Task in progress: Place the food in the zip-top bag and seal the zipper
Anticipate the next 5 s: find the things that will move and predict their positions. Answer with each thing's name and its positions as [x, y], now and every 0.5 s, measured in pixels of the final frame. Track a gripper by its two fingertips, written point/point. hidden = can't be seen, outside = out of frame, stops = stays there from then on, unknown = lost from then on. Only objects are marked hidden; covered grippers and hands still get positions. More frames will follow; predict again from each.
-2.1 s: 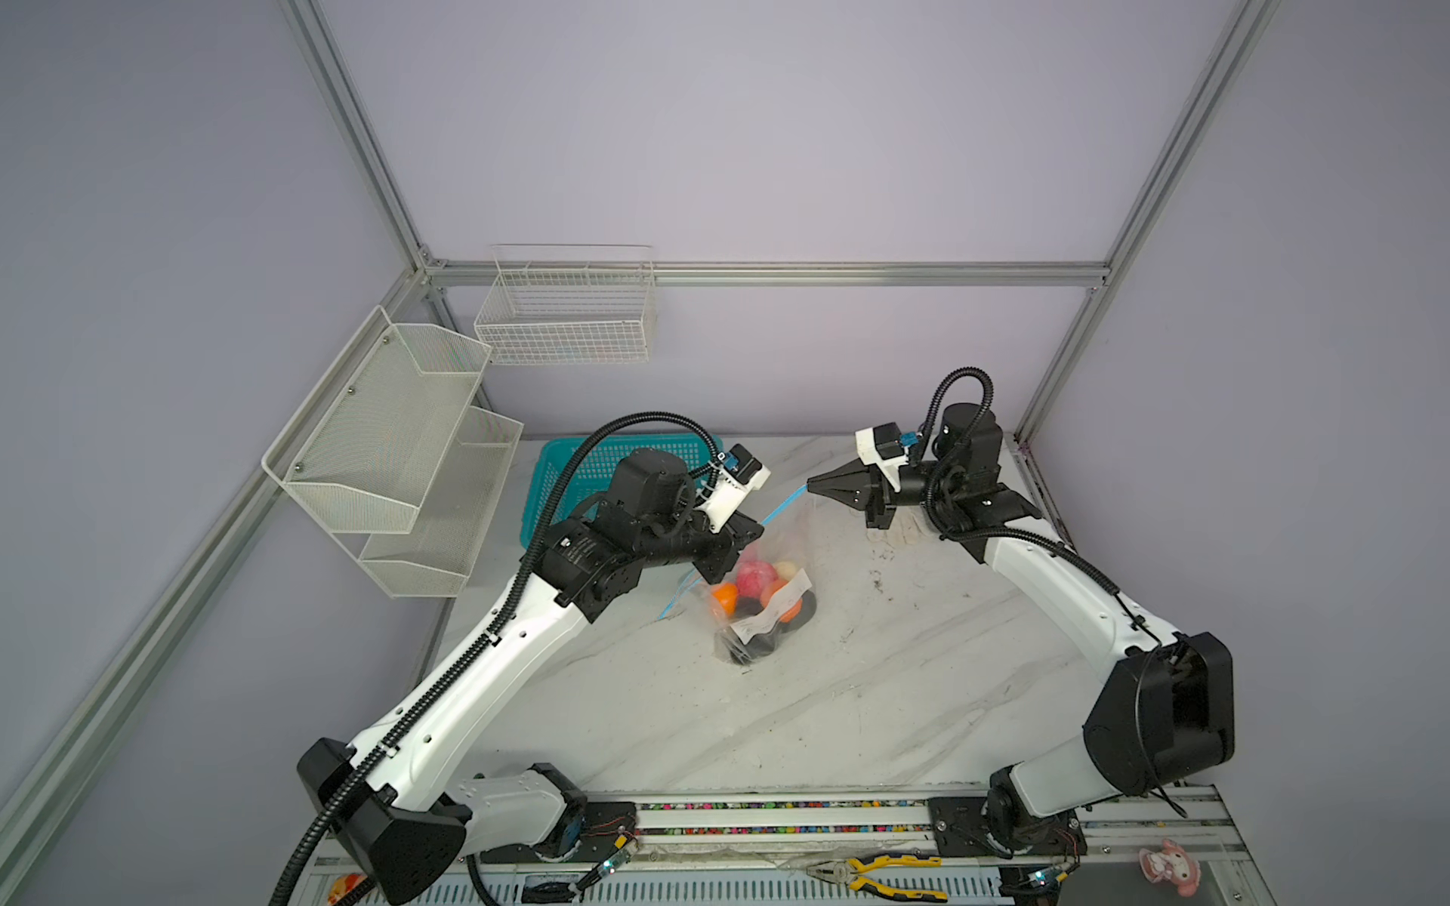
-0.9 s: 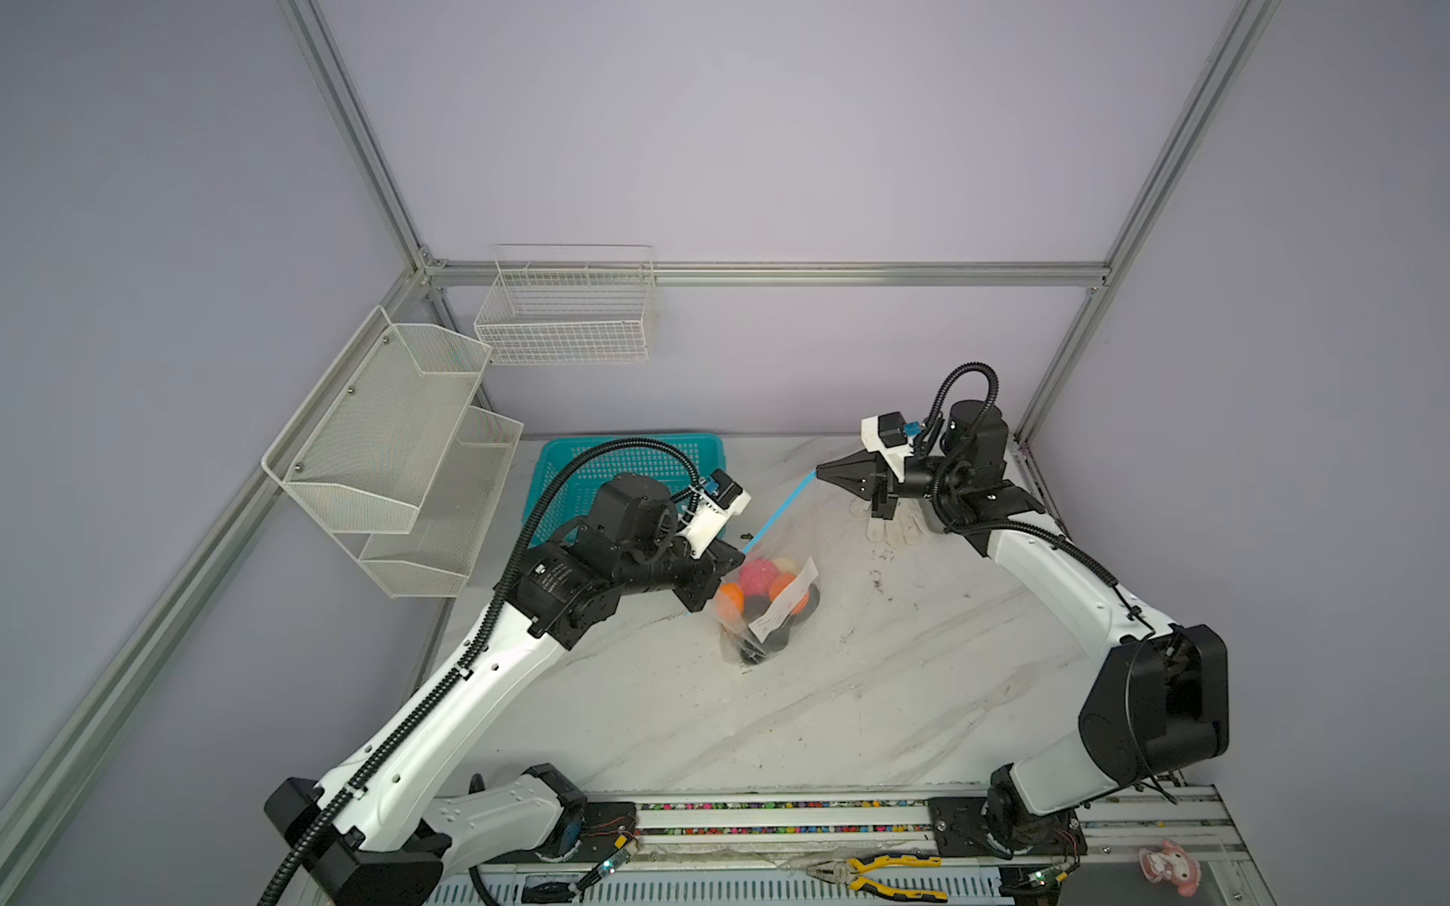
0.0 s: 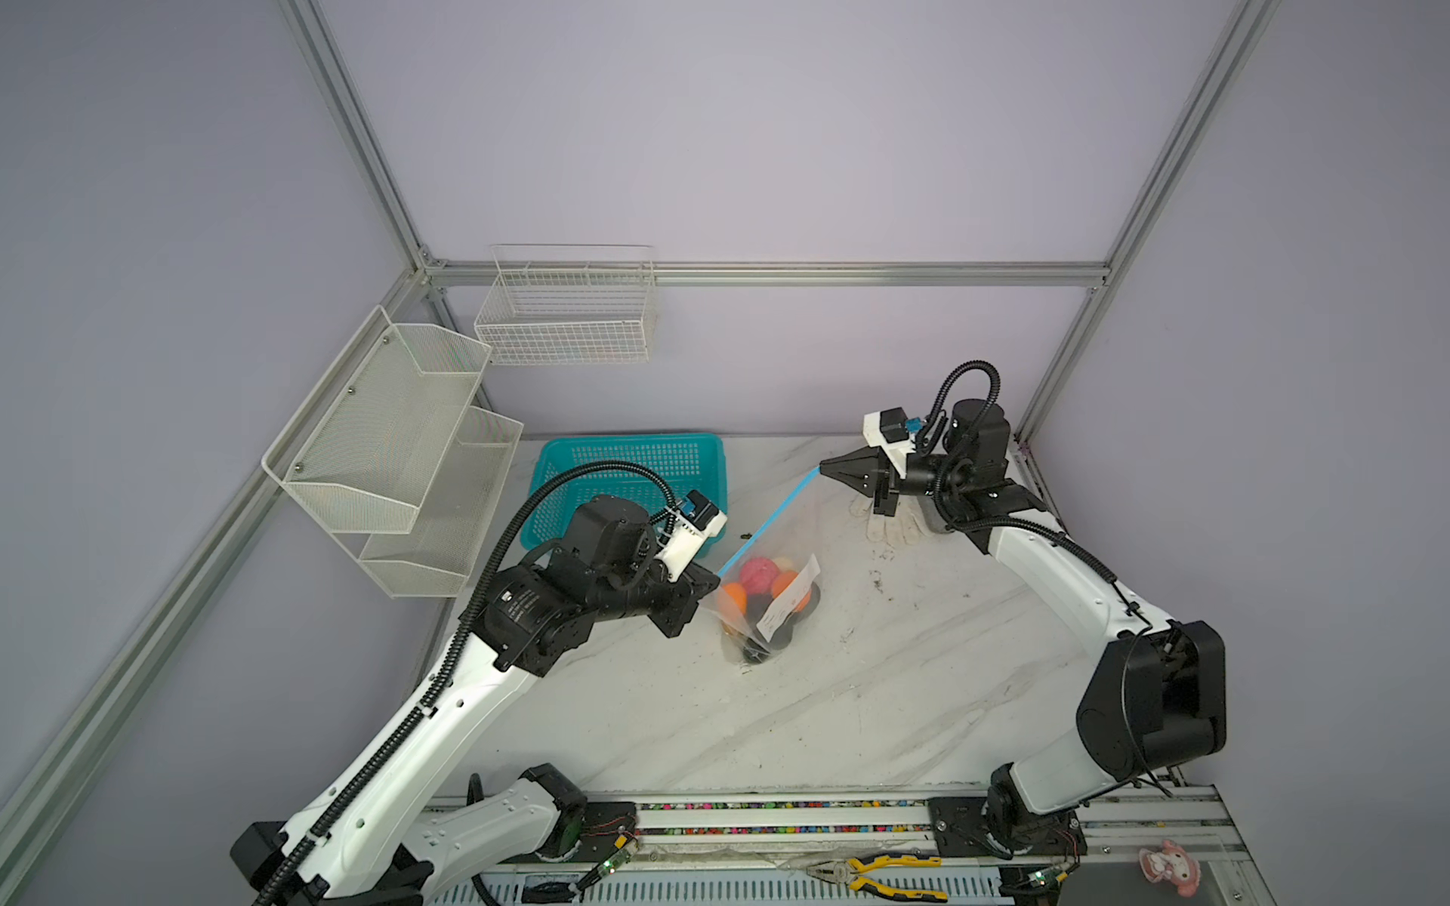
left gripper: [721, 582]/[718, 578] [711, 592]/[708, 587] [707, 593]/[705, 589] [751, 561]/[726, 541] [785, 501]/[767, 486] [780, 508]/[770, 499] [776, 514]/[772, 510] [773, 514]/[771, 510] [771, 512]/[768, 508] [780, 517]/[777, 512] [793, 523]/[788, 519]
right gripper: [820, 469]/[820, 464] [820, 469]/[820, 464] [820, 469]/[820, 464] [818, 466]/[818, 461] [816, 464]/[816, 459] [816, 463]/[816, 458] [815, 462]/[815, 458] [814, 462]/[814, 458] [813, 462]/[813, 458] [827, 503]/[837, 493] [845, 555]/[868, 537]

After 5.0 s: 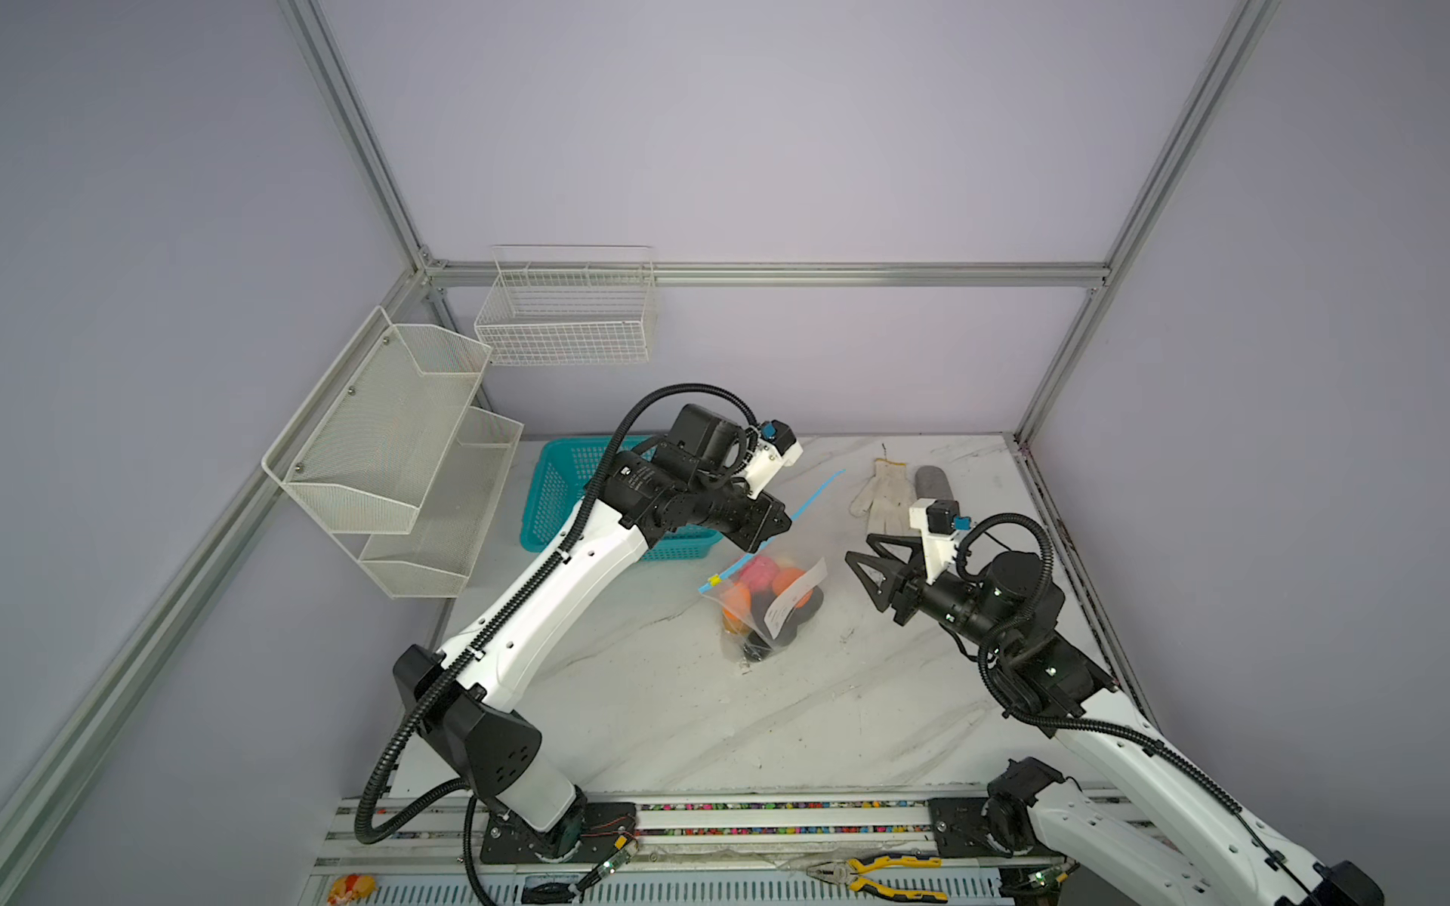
clear zip-top bag with food: [777, 573] [820, 618] [807, 587] [807, 555] [811, 541] [811, 541] [804, 539] [795, 536] [791, 535] [788, 532] [800, 523]
left gripper: [793, 523]/[788, 519] [852, 566]/[847, 562] [786, 507]/[784, 503] [809, 476]/[807, 471] [811, 476]/[809, 469] [829, 440]/[814, 428] [844, 439]/[820, 425] [833, 494]/[812, 478] [816, 521]/[795, 507] [802, 559]/[791, 537] [800, 557]/[793, 532]
right gripper: [845, 555]/[868, 537] [886, 555]/[911, 541] [863, 553]/[888, 544] [843, 557]/[868, 550] [825, 571]/[850, 553] [815, 580]/[833, 559] [799, 587]/[817, 567] [793, 573]/[810, 554] [797, 550]/[813, 530] [811, 553]/[825, 532] [813, 578]/[829, 559]

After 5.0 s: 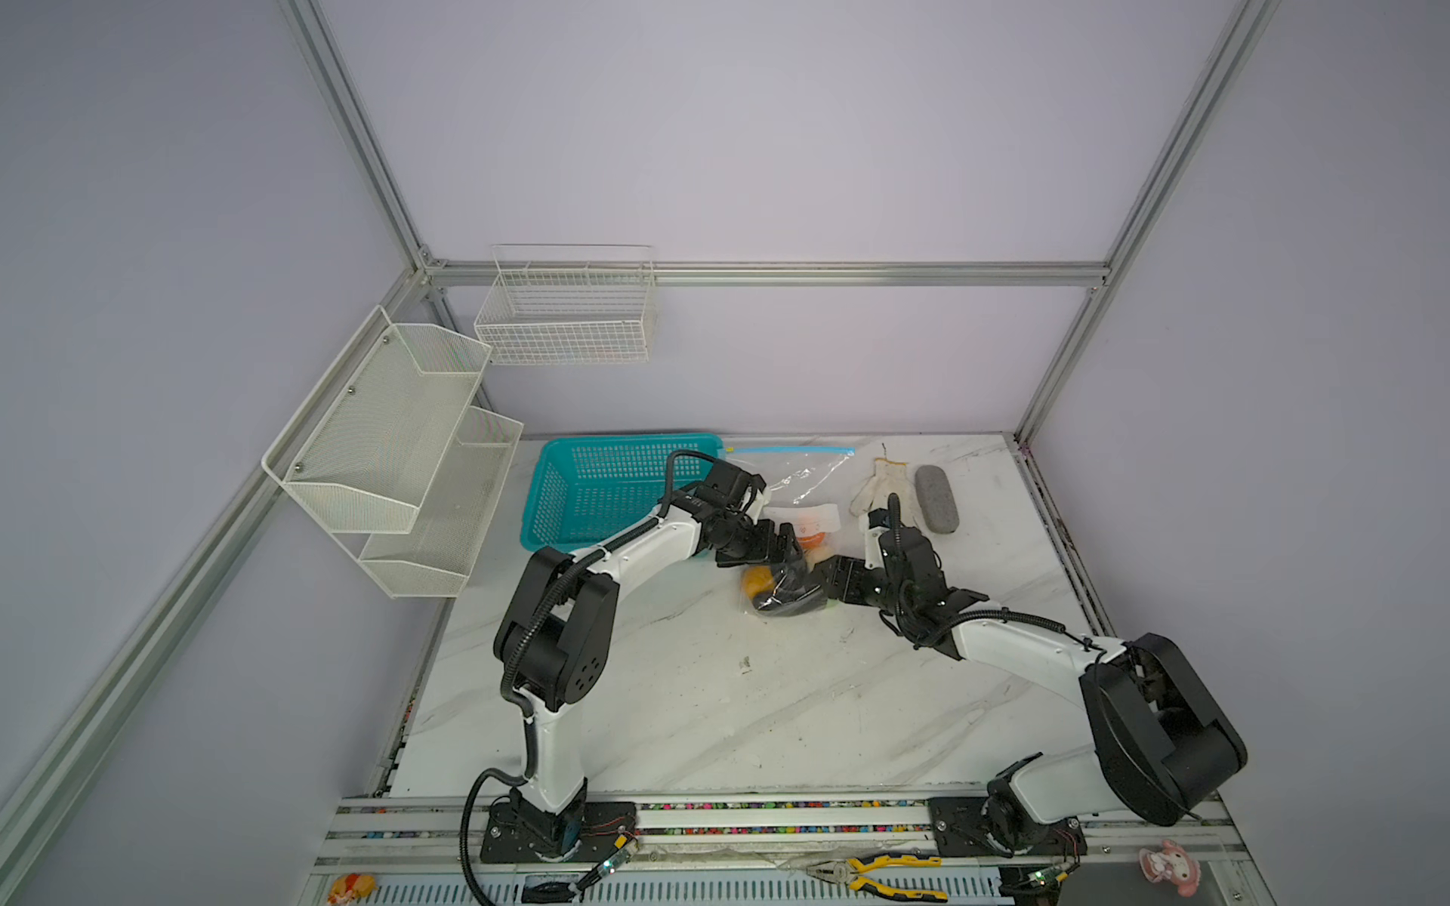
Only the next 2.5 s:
left gripper: [800, 557]/[793, 532] [794, 541]/[791, 518] [677, 551]/[714, 541] [552, 565]/[634, 567] [541, 561]/[620, 559] [539, 559]/[616, 557]
right gripper: [813, 578]/[829, 559] [831, 555]/[843, 535] [879, 536]/[902, 515] [912, 542]/[961, 531] [925, 523]/[980, 514] [927, 514]/[983, 503]

